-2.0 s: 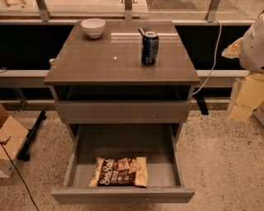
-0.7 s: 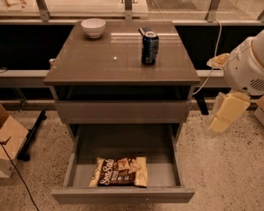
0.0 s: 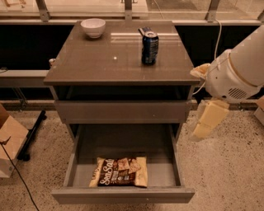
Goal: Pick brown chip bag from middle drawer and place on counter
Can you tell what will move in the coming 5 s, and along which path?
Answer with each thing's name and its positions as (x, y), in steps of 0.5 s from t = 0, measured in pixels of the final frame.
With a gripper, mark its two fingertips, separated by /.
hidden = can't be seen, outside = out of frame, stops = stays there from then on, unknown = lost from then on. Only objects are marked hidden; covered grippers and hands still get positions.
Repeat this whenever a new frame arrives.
robot gripper with yellow fingers: (195, 138)/(191, 73) (164, 146)/(167, 86) (154, 148)/(158, 91) (139, 153)/(147, 100) (123, 158)/(134, 111) (117, 162)/(128, 120) (115, 164)/(125, 125) (112, 166)/(123, 128) (108, 169)/(120, 134) (106, 172)/(118, 140) (105, 175)/(117, 146)

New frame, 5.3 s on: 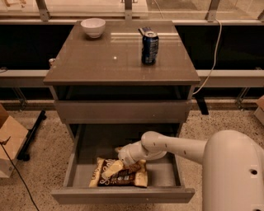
brown chip bag: (120, 173) (119, 173) (119, 174) (120, 173) (126, 168) (137, 151) (146, 119) (150, 90) (153, 68) (152, 55) (147, 54)
robot gripper with yellow fingers: (104, 177)/(115, 150) (106, 174)/(113, 155) (107, 171)/(111, 161) (110, 168)/(111, 164) (114, 159)/(115, 155) (126, 140)/(127, 137) (136, 110)/(137, 105) (139, 81)/(140, 75) (141, 58)/(142, 50) (140, 43)/(142, 35) (135, 43)/(136, 34)

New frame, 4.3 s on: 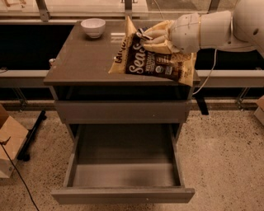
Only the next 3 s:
brown chip bag: (154, 55) (149, 54) (134, 55) (118, 56) (106, 55) (105, 56) (104, 56)
robot gripper with yellow fingers: (142, 44)/(144, 36) (137, 43)/(138, 35) (123, 44)/(124, 36) (106, 45)/(107, 37) (94, 44)/(95, 37) (91, 52)/(96, 30) (88, 59)/(97, 22)

